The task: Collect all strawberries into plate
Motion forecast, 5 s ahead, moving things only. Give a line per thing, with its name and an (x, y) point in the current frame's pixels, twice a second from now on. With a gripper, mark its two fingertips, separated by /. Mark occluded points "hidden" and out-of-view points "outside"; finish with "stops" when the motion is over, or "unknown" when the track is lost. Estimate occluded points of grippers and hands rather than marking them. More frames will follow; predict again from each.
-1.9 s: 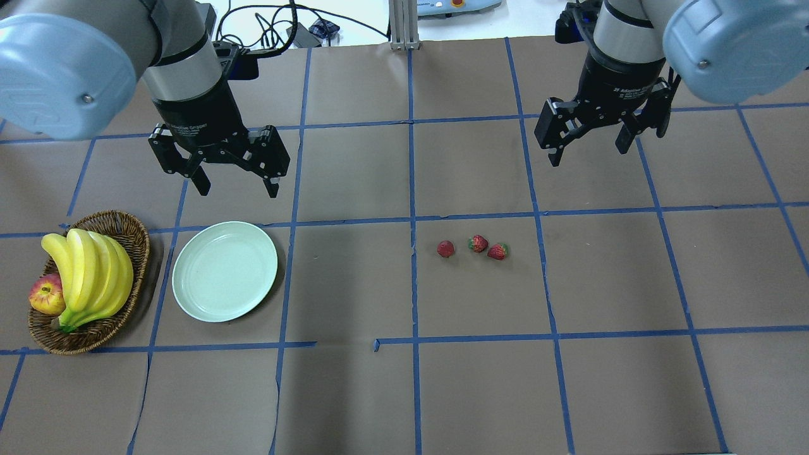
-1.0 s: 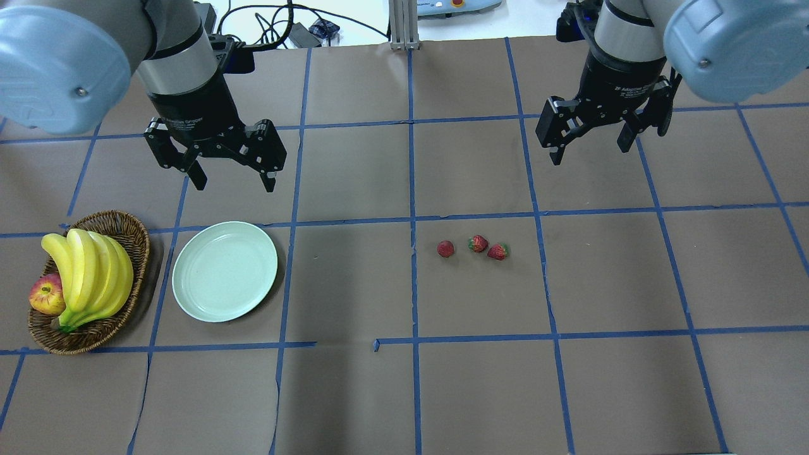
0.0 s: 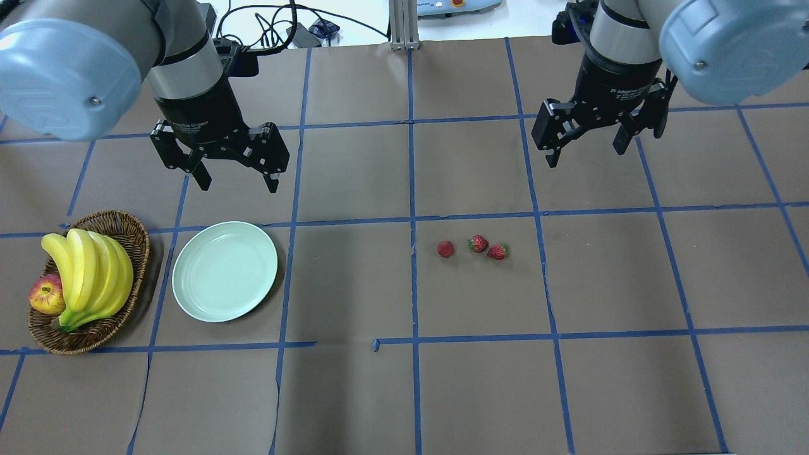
red strawberry: (445, 249) (445, 249) (445, 249) (445, 249) (445, 249) (445, 249) (445, 249) (445, 249) (444, 248) (437, 216) (427, 210)
robot's left gripper: (212, 187)/(273, 188) (214, 189)/(275, 189) (214, 195)/(275, 196) (216, 197)/(277, 198) (219, 198)/(278, 199) (221, 203)/(280, 203) (222, 207)/(281, 208) (223, 207)/(281, 207) (222, 205)/(281, 206) (220, 198)/(279, 199) (187, 195)/(245, 191)
robot's right gripper: (544, 165)/(606, 152) (518, 168)/(576, 152) (466, 179)/(519, 162) (423, 195)/(469, 181) (422, 214)/(462, 201) (425, 239)/(461, 226) (427, 251)/(463, 238) (429, 254)/(462, 241) (437, 250)/(451, 244) (430, 216)/(445, 210) (404, 222)/(419, 215)

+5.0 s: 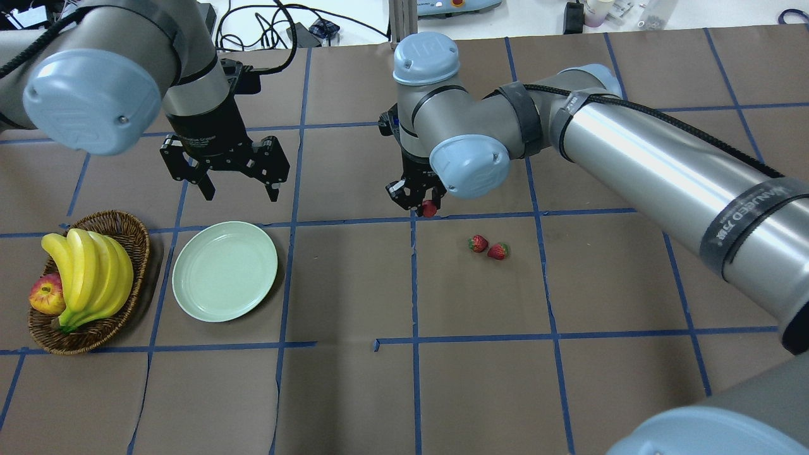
red strawberry: (429, 209) (384, 244) (372, 260) stops
red strawberry: (478, 244) (478, 244) (478, 244) (478, 244) (478, 244) (478, 244) (478, 244) (478, 244) (470, 237) (457, 224) (430, 223)
robot's left gripper: (189, 195)/(247, 191) (172, 203)/(228, 200) (175, 211)/(231, 208) (176, 212)/(231, 209) (176, 205)/(232, 202) (181, 203)/(236, 201) stops
robot's right gripper: (404, 222)/(419, 215) (377, 247)/(391, 240) (364, 264)/(378, 257) (359, 254)/(392, 236) (415, 220)/(458, 197) (458, 230)/(495, 204) (455, 255)/(486, 228) (459, 257)/(484, 232) (470, 251)/(481, 241) (460, 227)/(472, 218) (417, 231)/(430, 223)

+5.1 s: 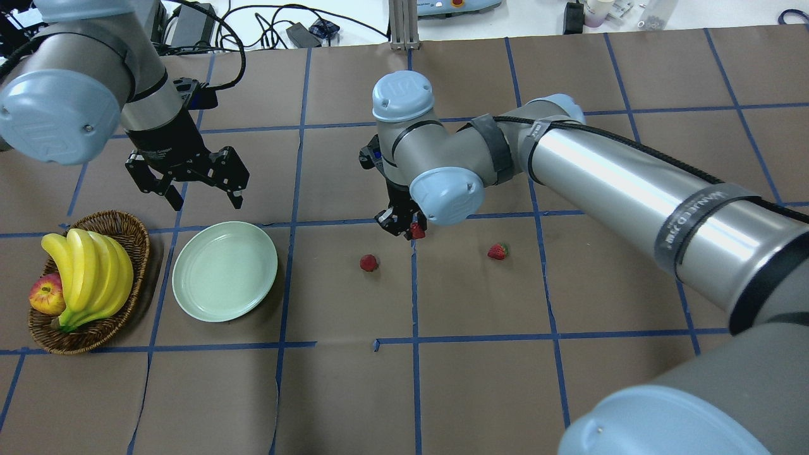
red strawberry: (416, 230) (393, 240) stops
red strawberry: (498, 252) (498, 252) (498, 252) (498, 252) (498, 252) (498, 252) (498, 252) (494, 234) (489, 214) (385, 206) (336, 241)
robot's left gripper: (183, 207)/(238, 205) (183, 208)/(238, 206) (184, 211)/(238, 208) (185, 216)/(239, 214) (186, 218)/(240, 215) (188, 222)/(242, 219) (188, 224)/(242, 221) (188, 224)/(242, 221) (184, 213)/(238, 211) (172, 210)/(227, 207) (169, 211)/(224, 207)
robot's right gripper: (405, 238)/(418, 230) (383, 245)/(396, 237) (374, 243)/(405, 224) (416, 213)/(456, 190) (476, 222)/(514, 198) (481, 255)/(516, 232) (485, 263)/(511, 246) (490, 248)/(503, 239) (461, 199)/(475, 190) (375, 212)/(392, 204) (330, 247)/(346, 239)

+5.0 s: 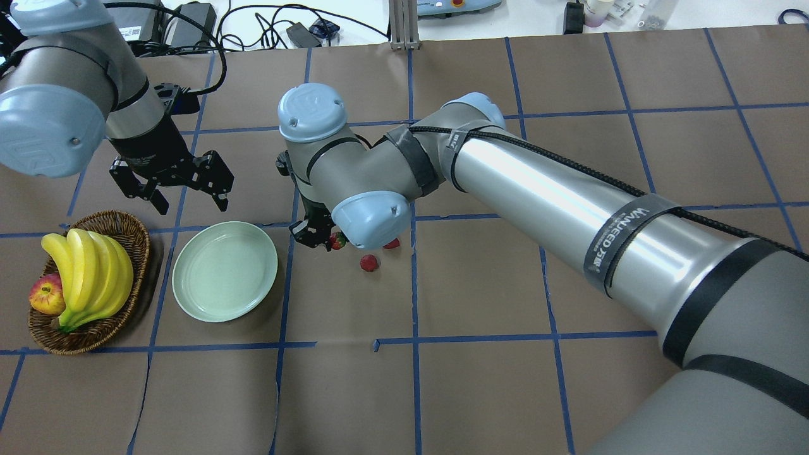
red strawberry: (336, 240) (335, 253) (336, 258) (329, 248) stops
robot's left gripper: (169, 211)/(223, 207) (169, 213)/(224, 209) (170, 215)/(224, 211) (170, 213)/(224, 209) (171, 207)/(226, 203) (177, 187)/(234, 183) (197, 179)/(254, 179) (199, 180)/(256, 180) (210, 185)/(266, 184) (247, 203)/(297, 200) (284, 223)/(327, 220)
robot's right gripper: (330, 246)/(346, 238) (329, 259)/(344, 251) (323, 263)/(352, 248) (321, 242)/(363, 219) (393, 187)/(446, 170) (485, 147)/(547, 137) (533, 133)/(597, 125) (537, 133)/(601, 126) stops

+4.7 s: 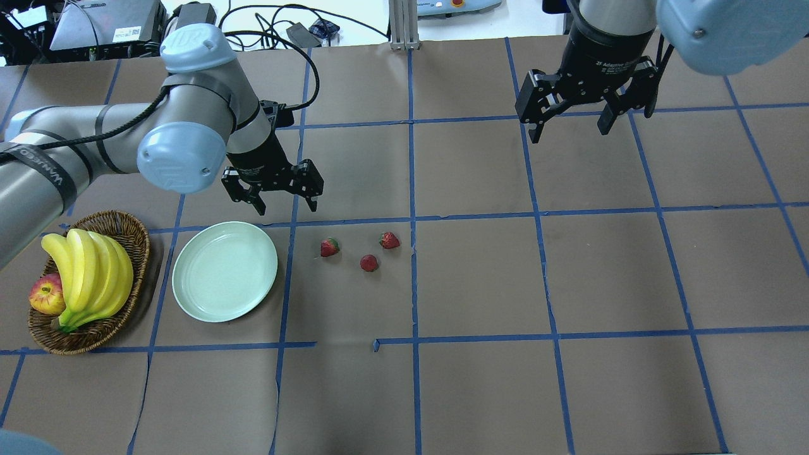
red strawberry: (329, 248) (329, 248) (327, 247) (325, 247) (289, 248) (239, 253) (188, 259) (187, 270) (191, 283) stops
robot's left gripper: (264, 211)/(312, 207) (294, 233)/(333, 230) (307, 247)/(343, 246) (318, 251)/(334, 250) (285, 226)/(301, 227) (220, 238)/(237, 241) (178, 262)/(195, 266) (178, 242)/(217, 249) (240, 224)/(285, 223) (306, 238)/(349, 234) (335, 251)/(376, 248)

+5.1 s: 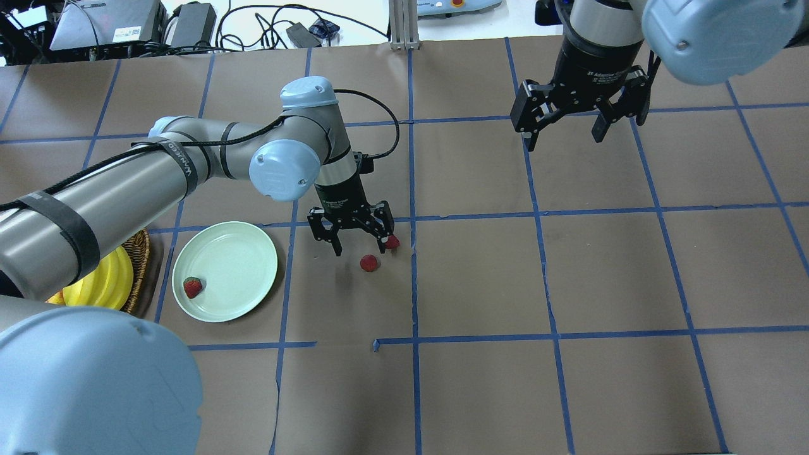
red strawberry: (369, 263) (369, 263) (352, 253) (333, 241) (269, 239) (224, 252) (220, 244) stops
robot's left gripper: (340, 253)/(380, 250) (349, 261)/(385, 259) (360, 263)/(376, 262) (343, 243)/(358, 244) (262, 238)/(277, 242) (211, 255)/(225, 259) (199, 246)/(233, 256) (245, 225)/(289, 226) (326, 225)/(369, 214) (363, 238)/(403, 224) (377, 243)/(399, 235)

